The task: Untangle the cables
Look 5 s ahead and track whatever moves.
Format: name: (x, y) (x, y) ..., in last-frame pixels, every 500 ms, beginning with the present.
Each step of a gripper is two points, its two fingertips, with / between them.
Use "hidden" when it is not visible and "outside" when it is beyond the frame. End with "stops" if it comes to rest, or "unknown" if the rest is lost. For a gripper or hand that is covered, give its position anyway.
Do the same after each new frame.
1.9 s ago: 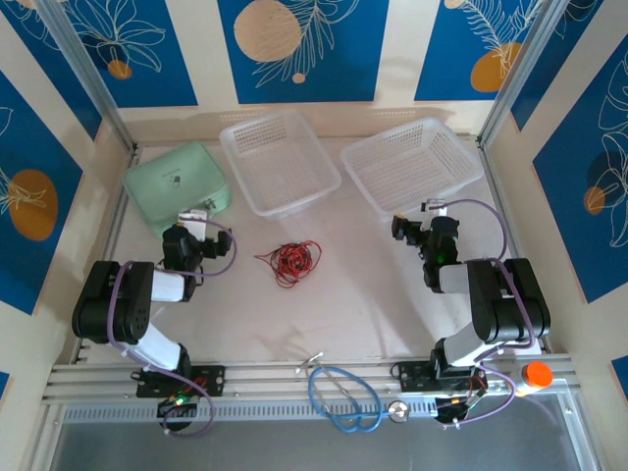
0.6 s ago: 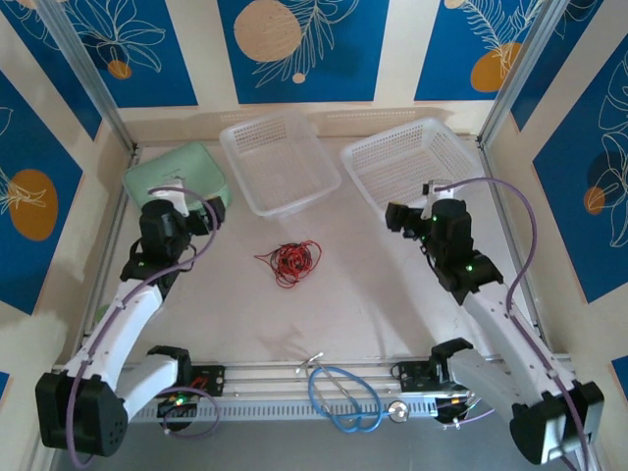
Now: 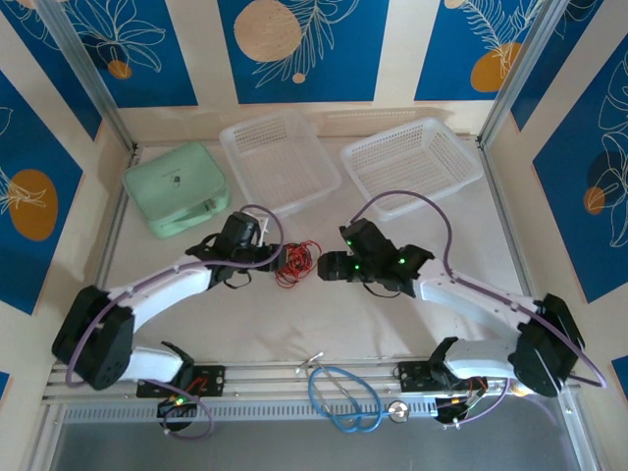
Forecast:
red cable: (291, 263) (305, 265) (311, 266) (308, 265) (305, 278) (306, 278) (307, 279) (306, 279) (303, 278) (306, 277) (316, 276)
black cable: (291, 261) (304, 262) (311, 262) (309, 261) (306, 272) (307, 272) (308, 273) (307, 271) (305, 266) (308, 265) (319, 264)
dark brown cable: (293, 261) (307, 262) (314, 262) (312, 260) (310, 270) (312, 269) (314, 270) (313, 270) (311, 267) (313, 267) (324, 267)
robot's left gripper: (265, 252)/(283, 254) (288, 253)/(306, 258) (305, 258)/(305, 259) (299, 261)/(300, 261) (298, 273)/(298, 274) (279, 270)/(294, 273) (278, 267)/(299, 274) (292, 261)/(310, 272) (305, 264)/(305, 265) (295, 264)/(295, 264) (308, 260)/(309, 260)
robot's right gripper: (325, 266)/(348, 265) (319, 255)/(342, 259) (327, 250)/(346, 259) (313, 264)/(332, 269) (320, 275)/(320, 275) (333, 272)/(333, 272) (332, 274)/(332, 274) (328, 273)/(329, 273) (322, 266)/(325, 265) (326, 257)/(348, 265) (334, 256)/(349, 275)

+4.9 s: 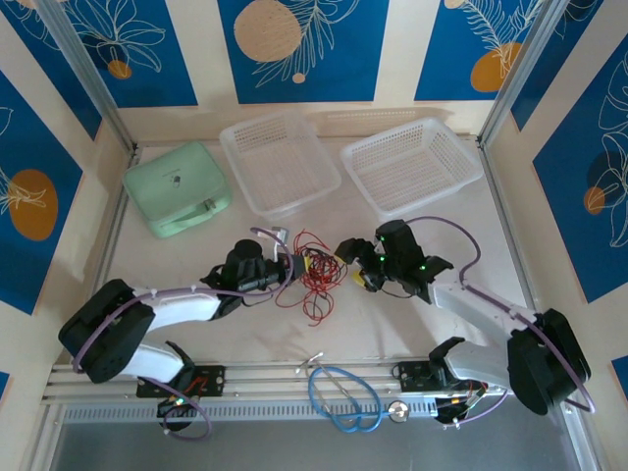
red cable: (315, 276) (317, 276) (322, 279) (331, 281) (333, 279) (334, 279) (335, 279) (328, 284) (313, 296) (310, 301) (311, 302)
black cable: (318, 264) (320, 264) (327, 268) (340, 271) (343, 269) (343, 268) (343, 267) (337, 271) (325, 282) (322, 287) (322, 287)
dark brown cable: (324, 267) (326, 267) (334, 270) (347, 271) (351, 267) (353, 266) (354, 266) (352, 271) (346, 286) (343, 291) (343, 290)
robot's left gripper: (307, 260)/(308, 260) (309, 258)/(310, 258) (299, 255)/(300, 255) (257, 263)/(279, 267) (293, 252)/(319, 250) (316, 268)/(340, 260) (332, 266)/(333, 265) (308, 249)/(309, 249) (266, 283)/(270, 282) (239, 277)/(265, 276) (249, 270)/(283, 270)
robot's right gripper: (337, 255)/(353, 273) (328, 266)/(333, 273) (341, 262)/(343, 263) (353, 263)/(355, 264) (354, 259)/(356, 259) (352, 257)/(354, 257) (359, 258)/(360, 259) (366, 271)/(368, 272) (357, 287)/(360, 290) (359, 282)/(382, 292) (322, 266)/(353, 270)

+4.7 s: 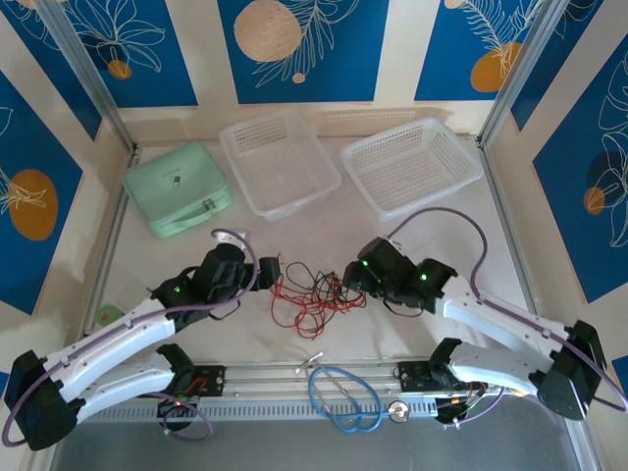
red cable: (311, 301) (312, 302) (309, 301) (297, 288) (292, 283) (290, 282) (287, 282) (286, 287) (288, 294) (289, 302) (287, 303)
black cable: (322, 287) (322, 287) (322, 288) (325, 277) (330, 272) (330, 274) (322, 268) (309, 261) (305, 264) stops
dark brown cable: (342, 290) (344, 290) (346, 290) (345, 282) (348, 278) (350, 280) (342, 275) (330, 270) (329, 271) (332, 272) (334, 274)
robot's left gripper: (242, 263)/(273, 262) (255, 274)/(288, 273) (271, 277)/(284, 276) (261, 264)/(263, 264) (240, 254)/(244, 254) (207, 260)/(240, 257) (219, 239)/(232, 239) (247, 252)/(269, 253) (258, 277)/(273, 277) (223, 288)/(253, 289) (230, 282)/(259, 284)
robot's right gripper: (353, 277)/(383, 285) (317, 276)/(347, 281) (323, 280)/(338, 286) (340, 274)/(341, 275) (353, 272)/(354, 272) (355, 278)/(355, 279) (348, 269)/(349, 270) (325, 251)/(326, 252) (324, 258)/(324, 258) (313, 246)/(334, 254) (291, 290)/(306, 269)

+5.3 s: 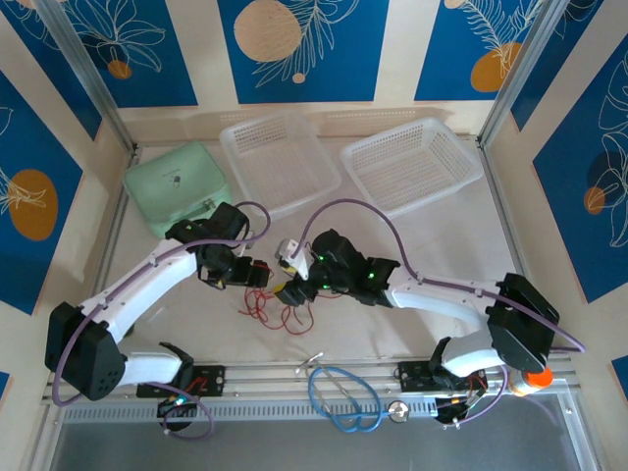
red cable: (286, 302) (287, 299) (287, 295) (285, 297) (280, 300) (279, 301) (280, 301) (281, 301) (280, 301) (277, 298) (267, 289)
robot's left gripper: (232, 279)/(261, 282) (232, 280)/(260, 283) (227, 280)/(261, 285) (203, 266)/(239, 270) (199, 248)/(231, 244) (199, 245)/(231, 241) (214, 250)/(240, 246) (249, 265)/(271, 263) (254, 274)/(267, 274) (225, 262)/(225, 262) (201, 250)/(223, 247)
robot's right gripper: (276, 288)/(285, 268) (270, 267)/(272, 264) (269, 254)/(269, 253) (275, 258)/(275, 258) (266, 269)/(266, 269) (243, 268)/(251, 267) (284, 239)/(304, 239) (340, 261)/(365, 268) (331, 275)/(354, 283) (354, 280)/(357, 281) (368, 279)/(376, 284)

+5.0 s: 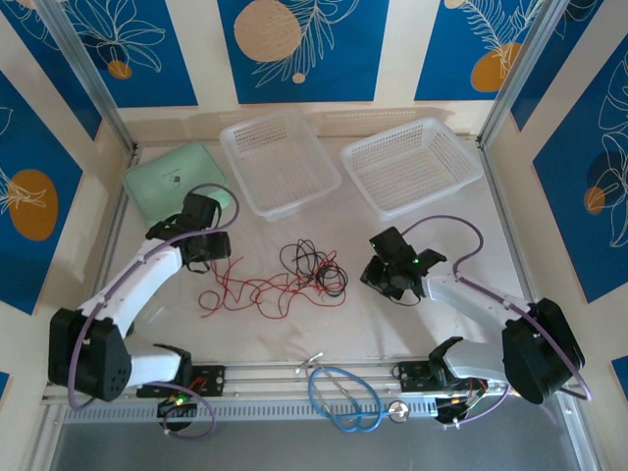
red cable: (267, 289) (267, 289) (271, 290) (275, 291) (285, 291) (294, 291) (300, 292) (307, 292) (313, 293) stops
black cable: (303, 261) (303, 261) (309, 262) (314, 264) (317, 263) (322, 263) (331, 263) (340, 264) (344, 268) stops
dark brown cable: (330, 277) (330, 277) (337, 276) (343, 276) (347, 264) (353, 257) (363, 257) (373, 256) (379, 264) stops
robot's left gripper: (201, 251)/(222, 247) (254, 243)/(281, 246) (270, 260)/(289, 262) (261, 268)/(261, 268) (250, 255)/(258, 255) (290, 264)/(313, 280) (299, 257)/(324, 275) (303, 251)/(304, 251) (288, 260)/(304, 268) (319, 270)/(338, 295) (328, 254)/(348, 282)
robot's right gripper: (369, 279)/(376, 284) (325, 261)/(345, 276) (319, 267)/(334, 282) (344, 273)/(345, 274) (352, 264)/(353, 265) (357, 246)/(358, 247) (366, 245)/(366, 246) (383, 243)/(383, 244) (393, 257)/(393, 259) stops

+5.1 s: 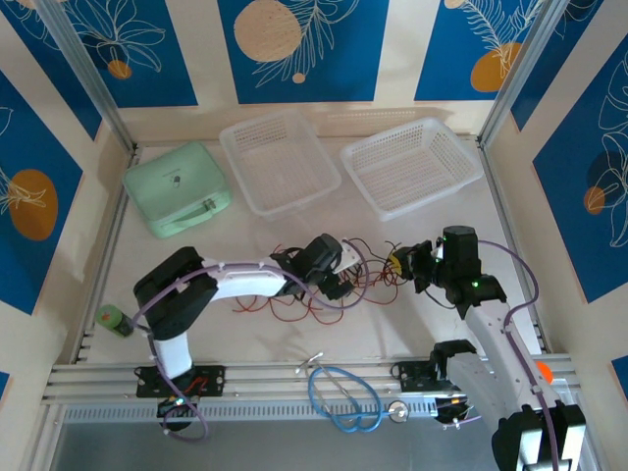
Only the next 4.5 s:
red cable: (314, 292) (315, 290) (311, 291) (302, 293) (297, 293) (300, 293) stops
black cable: (346, 270) (356, 268) (332, 268) (294, 267) (282, 266) stops
dark brown cable: (381, 265) (384, 264) (381, 268) (376, 277) stops
robot's left gripper: (330, 252)/(348, 282) (343, 260)/(344, 263) (308, 265)/(308, 265) (261, 269)/(261, 269) (246, 261)/(246, 261) (261, 255)/(285, 265) (275, 259)/(302, 267) (273, 264)/(299, 271) stops
robot's right gripper: (393, 257)/(393, 258) (392, 257)/(392, 258) (399, 259)/(399, 260) (394, 285)/(394, 287) (400, 283)/(404, 299) (373, 250)/(399, 261) (353, 266)/(374, 261) (344, 259)/(364, 252) (346, 248)/(364, 241) (358, 242)/(378, 236)

